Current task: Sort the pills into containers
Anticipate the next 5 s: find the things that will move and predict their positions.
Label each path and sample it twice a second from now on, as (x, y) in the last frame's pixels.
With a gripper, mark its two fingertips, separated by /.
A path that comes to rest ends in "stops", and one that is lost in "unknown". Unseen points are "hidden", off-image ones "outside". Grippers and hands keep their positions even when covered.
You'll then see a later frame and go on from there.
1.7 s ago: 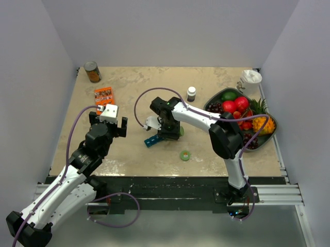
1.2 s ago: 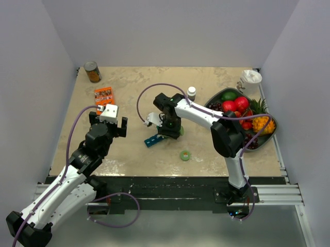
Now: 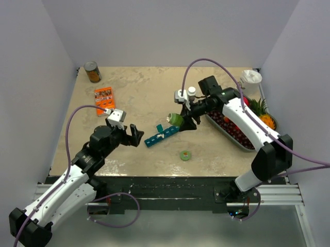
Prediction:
green pill bottle: (175, 119) (179, 119) (183, 119) (186, 119) (186, 119) (187, 119) (187, 119) (188, 118) (188, 119) (194, 115) (200, 112)
robot's left gripper: (127, 127)/(143, 131) (144, 138)/(147, 138) (152, 136)/(152, 136) (156, 135)/(156, 135) (157, 137)/(157, 137) (159, 136)/(159, 136) (161, 134)/(161, 134) (162, 132)/(162, 132) (153, 129)/(162, 134) (171, 155)/(178, 170) (180, 145)/(187, 161)
robot's right gripper: (179, 129)/(179, 120) (185, 129)/(184, 119) (185, 129)/(185, 120) (186, 129)/(185, 119) (186, 129)/(185, 119) (186, 129)/(185, 119) (187, 128)/(186, 119) (187, 128)/(186, 118) (187, 129)/(186, 119) (195, 123)/(196, 114) (198, 122)/(199, 113)

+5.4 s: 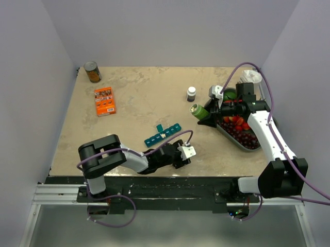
green pill bottle: (200, 112) (200, 112) (191, 120) (182, 128) (179, 127) (177, 126) (176, 126) (178, 129) (178, 129) (177, 127) (179, 125)
green bottle cap: hidden (173, 139) (167, 130) (167, 124) (171, 123) (171, 122) (171, 121) (173, 125) (173, 125) stops
robot's left gripper: (184, 147)/(188, 159) (180, 149)/(185, 157) (155, 121)/(161, 122) (165, 123)/(168, 123) (166, 120)/(170, 120) (167, 119)/(173, 120) (166, 119)/(173, 121) (169, 121)/(174, 126) (172, 120)/(176, 127) (168, 120)/(176, 133) (159, 120)/(170, 126)
robot's right gripper: (198, 122)/(199, 113) (198, 122)/(199, 113) (189, 130)/(188, 121) (180, 138)/(179, 129) (178, 136)/(177, 127) (177, 135)/(177, 127) (175, 136)/(175, 128) (177, 138)/(176, 131) (178, 139)/(175, 132) (177, 139)/(175, 132) (178, 135)/(177, 126)

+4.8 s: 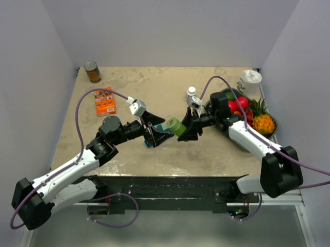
green pill bottle: (177, 127) (180, 124) (181, 124) (180, 126) (178, 128) (177, 128) (180, 121) (181, 120) (181, 120) (181, 123) (177, 129)
green bottle cap: (173, 123) (175, 120) (175, 120) (175, 122) (173, 125) (174, 124) (176, 118) (178, 116) (178, 117) (177, 120) (172, 126)
robot's left gripper: (165, 120)/(173, 133) (160, 120)/(172, 120) (166, 123)/(177, 121) (171, 122)/(177, 121) (172, 124)/(176, 131) (168, 121)/(174, 135) (157, 112)/(168, 116) (167, 120)/(179, 121) (173, 117)/(183, 117) (175, 120)/(180, 122) (173, 124)/(174, 133)
robot's right gripper: (177, 138)/(175, 131) (180, 133)/(180, 124) (180, 133)/(180, 124) (180, 134)/(180, 125) (176, 142)/(175, 134) (176, 141)/(173, 134) (180, 132)/(181, 123) (181, 130)/(183, 121) (181, 131)/(183, 122) (180, 135)/(181, 127) (176, 142)/(174, 134)

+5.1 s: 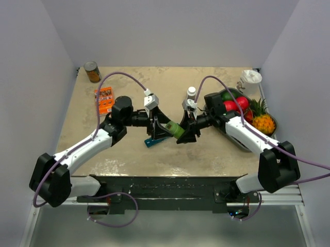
robot's left gripper: (171, 122)/(173, 134) (156, 112)/(165, 120) (159, 125)/(168, 125) (169, 125)/(178, 122) (171, 126)/(177, 127) (172, 120)/(176, 134) (159, 119)/(168, 123) (165, 128)/(176, 126) (172, 129)/(178, 130) (175, 126)/(177, 143) (157, 115)/(166, 129)
robot's right gripper: (176, 141)/(174, 134) (177, 141)/(176, 133) (179, 138)/(179, 129) (179, 138)/(179, 129) (179, 141)/(179, 132) (177, 145)/(175, 137) stops

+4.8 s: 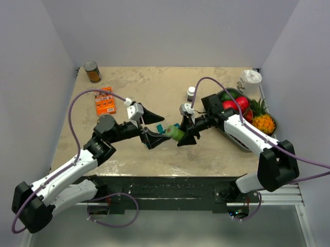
robot's left gripper: (164, 119)/(170, 136) (154, 123)/(163, 127) (160, 129)/(170, 128) (162, 129)/(173, 124) (168, 130)/(181, 125) (170, 131)/(176, 129) (173, 131)/(178, 139) (155, 111)/(167, 125) (156, 126)/(169, 124) (166, 130)/(179, 128) (173, 130)/(179, 131)

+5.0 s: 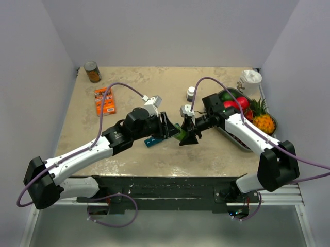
green pill bottle: (179, 132) (177, 134) (179, 132) (180, 132) (180, 132) (177, 132) (166, 135) (117, 129) (100, 131) stops
green bottle cap: (175, 129) (173, 131) (175, 129) (176, 129) (176, 129) (174, 128) (160, 131) hidden hidden hidden (94, 125)
robot's left gripper: (173, 130)/(179, 131) (171, 129)/(177, 140) (165, 124)/(175, 138) (171, 128)/(181, 135) (174, 130)/(181, 136) (172, 131)/(179, 137) (156, 130)/(164, 135) (101, 125)/(111, 122) (90, 129)/(101, 125) (87, 118)/(105, 112) (135, 129)/(146, 138)
robot's right gripper: (179, 144)/(177, 135) (178, 145)/(175, 136) (179, 144)/(177, 135) (179, 144)/(177, 135) (179, 144)/(177, 135) (178, 145)/(176, 134) (179, 145)/(177, 129) (183, 134)/(184, 117) (183, 133)/(185, 117) (186, 130)/(189, 114) (178, 136)/(178, 122)

